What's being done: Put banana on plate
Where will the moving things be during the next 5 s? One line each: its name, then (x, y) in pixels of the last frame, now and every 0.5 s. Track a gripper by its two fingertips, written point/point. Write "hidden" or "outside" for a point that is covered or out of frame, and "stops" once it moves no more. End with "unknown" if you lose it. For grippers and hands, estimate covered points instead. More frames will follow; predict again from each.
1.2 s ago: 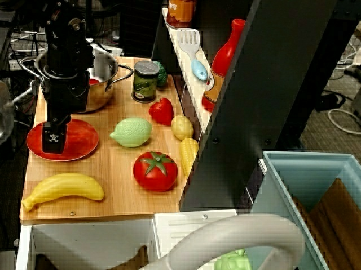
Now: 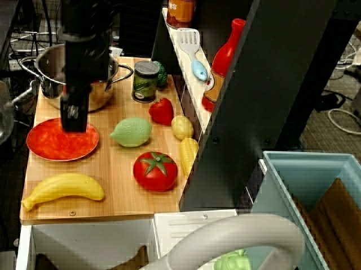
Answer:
yellow banana: (64, 187) (64, 187) (64, 187) (64, 187) (64, 187) (64, 187) (65, 184) (71, 154) (80, 108) (76, 109) (58, 125)
black robot gripper: (74, 131)/(82, 97) (47, 183)/(57, 144) (38, 204)/(51, 165) (51, 201)/(64, 161) (55, 193)/(67, 154) (55, 197)/(65, 159) (58, 200)/(63, 168) (64, 166)/(69, 144) (73, 118)/(78, 98) (70, 119)/(75, 99) (51, 135)/(57, 115)

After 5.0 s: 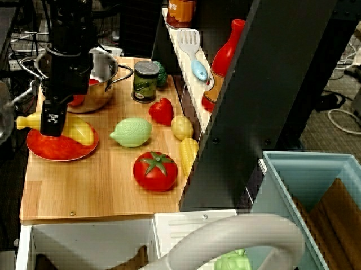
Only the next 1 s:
yellow banana: (58, 125) (53, 131) (52, 138)
black robot gripper: (51, 135)/(57, 115) (51, 135)/(60, 107) (52, 136)/(63, 101)

